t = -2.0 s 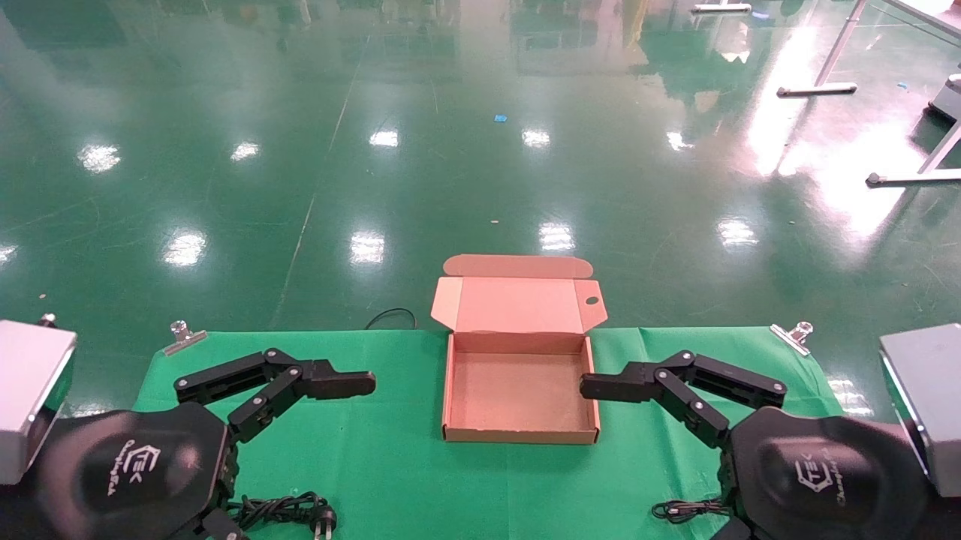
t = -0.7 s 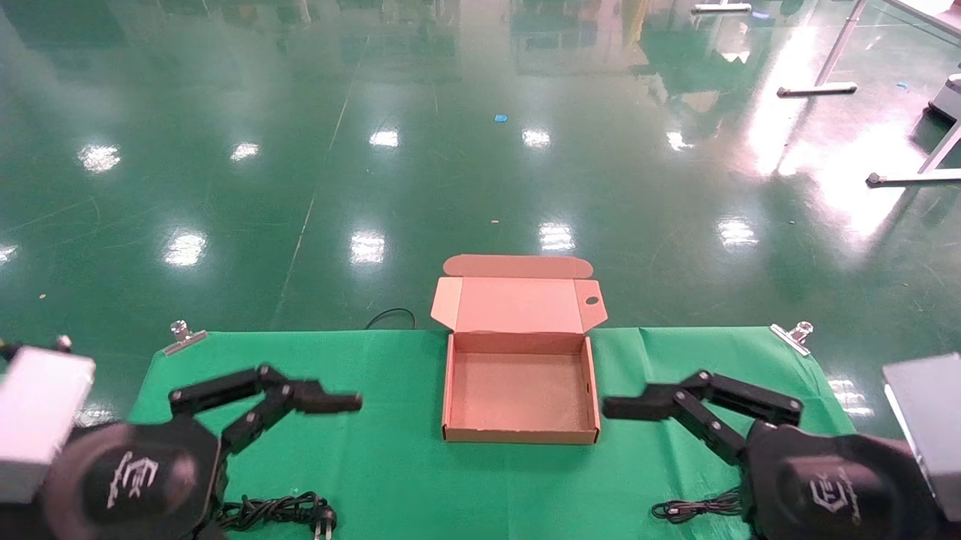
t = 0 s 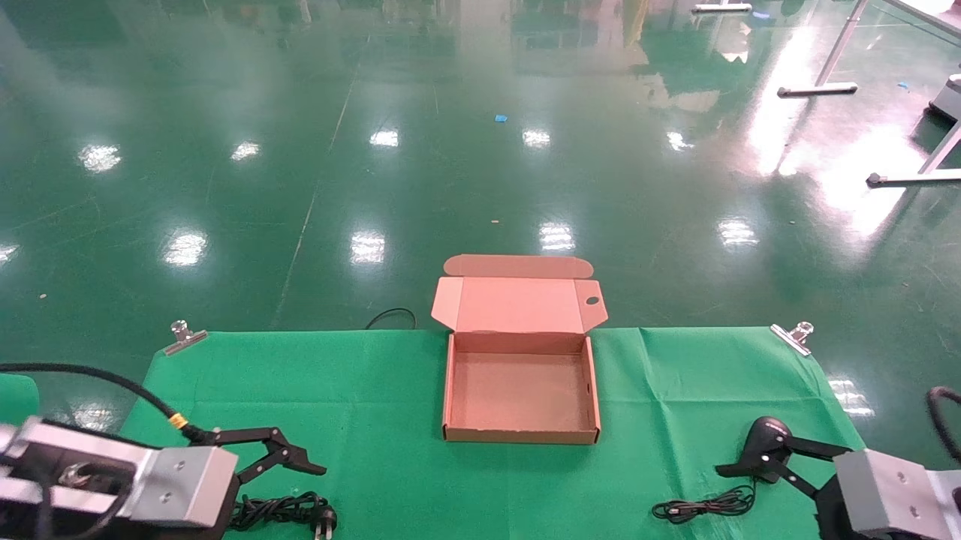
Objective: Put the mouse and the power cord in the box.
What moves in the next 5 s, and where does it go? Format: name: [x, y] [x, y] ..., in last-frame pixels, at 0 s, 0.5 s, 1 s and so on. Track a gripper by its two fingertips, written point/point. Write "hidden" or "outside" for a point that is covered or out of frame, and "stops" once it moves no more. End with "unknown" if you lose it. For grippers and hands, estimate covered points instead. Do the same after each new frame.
black wired mouse: [764, 450] [764, 450] [764, 450] [764, 450] [764, 450] [764, 450] [764, 450] [764, 450] [763, 449] [738, 443] [670, 403]
black bundled power cord: [273, 516] [273, 516] [273, 516] [273, 516] [273, 516] [273, 516] [273, 515] [273, 511] [273, 510] [288, 452] [326, 305]
robot's left gripper: outside/[321, 478] outside/[305, 467] [266, 509]/[285, 446] [259, 521]/[277, 459] [250, 530]/[266, 468] [248, 535]/[264, 474] [252, 529]/[265, 479] [259, 517]/[266, 491] [261, 512]/[265, 499] [276, 492]/[276, 479] [333, 318]/[328, 308]
robot's right gripper: outside/[720, 496] outside/[767, 492] outside/[752, 479] [754, 538]/[721, 476] [748, 538]/[716, 476] [750, 538]/[719, 477] [745, 533]/[720, 482] [736, 520]/[722, 494] [730, 509]/[727, 502] [742, 452]/[740, 448] [708, 333]/[707, 329]

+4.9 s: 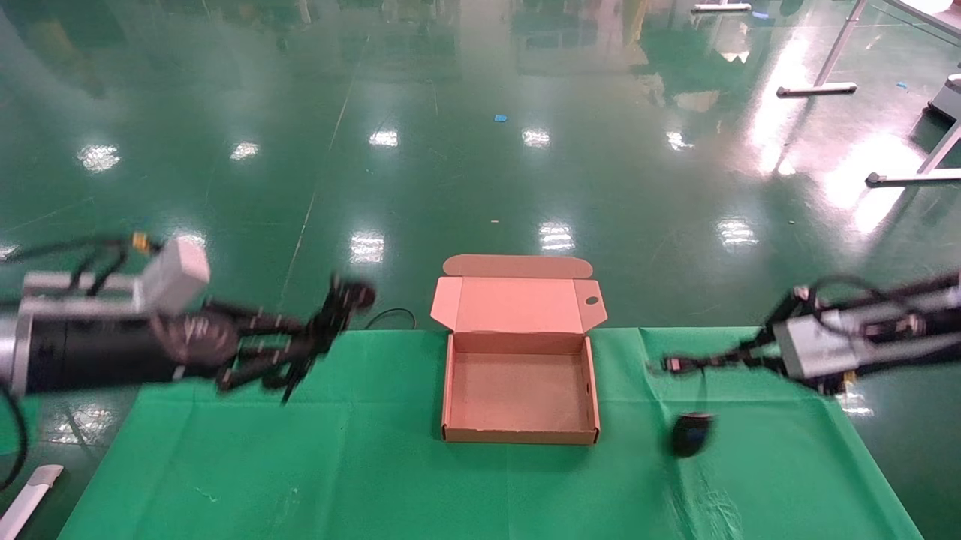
black wired mouse: [691, 432] [587, 289] [509, 307] [520, 317] [531, 340] [542, 384] [536, 408] stops
black bundled power cord: [318, 334] [359, 186] [356, 214] [348, 224] [360, 226] [402, 219] [435, 231] [463, 245] [510, 303] [546, 406] [557, 400]
robot's left gripper: [321, 355]/[318, 344] [357, 226]/[351, 216] [356, 236]/[350, 227] [342, 247]/[337, 238] [351, 245]/[346, 235] [391, 249]/[386, 238] [427, 247]/[423, 236] [449, 261]/[445, 250] [493, 315]/[492, 303] [533, 407]/[532, 395] [540, 400]/[538, 389]
robot's right gripper: [725, 360]/[724, 357] [607, 271]/[606, 268] [557, 296]/[556, 293] [552, 289]/[551, 286] [563, 307]/[562, 304] [560, 365]/[559, 363] [550, 359]/[549, 356] [552, 354]/[551, 350] [637, 316]/[635, 297] [747, 297]/[740, 252] [803, 302]/[791, 241]

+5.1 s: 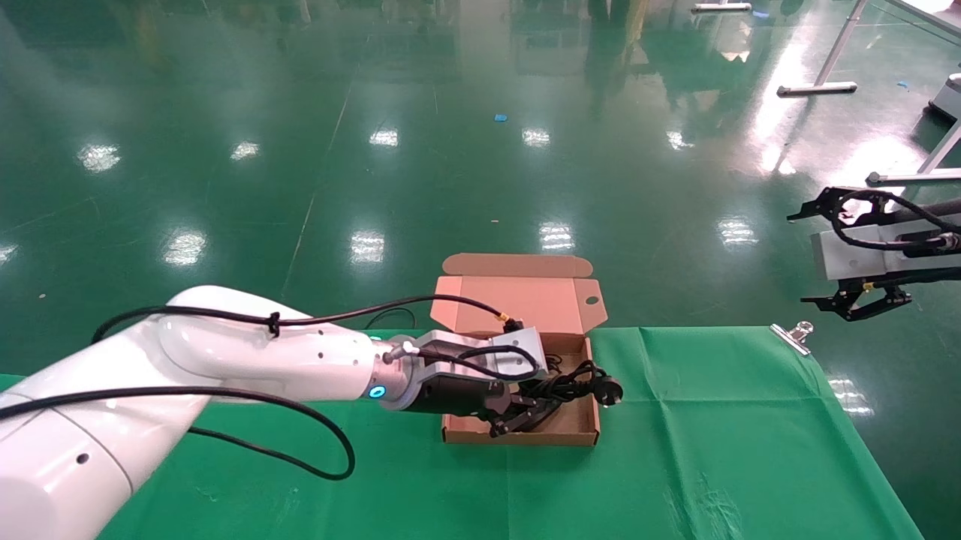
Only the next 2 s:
black bundled power cord: [559, 393] [550, 400] [542, 408] stops
robot's left gripper: [542, 397]/[540, 385] [546, 384]/[544, 373] [547, 388]/[543, 370] [550, 410]/[536, 371] [528, 419]/[506, 360]
robot's right gripper: [810, 303]/[796, 241] [823, 305]/[807, 242] [816, 308]/[801, 245] [729, 341]/[725, 276] [646, 380]/[653, 310]

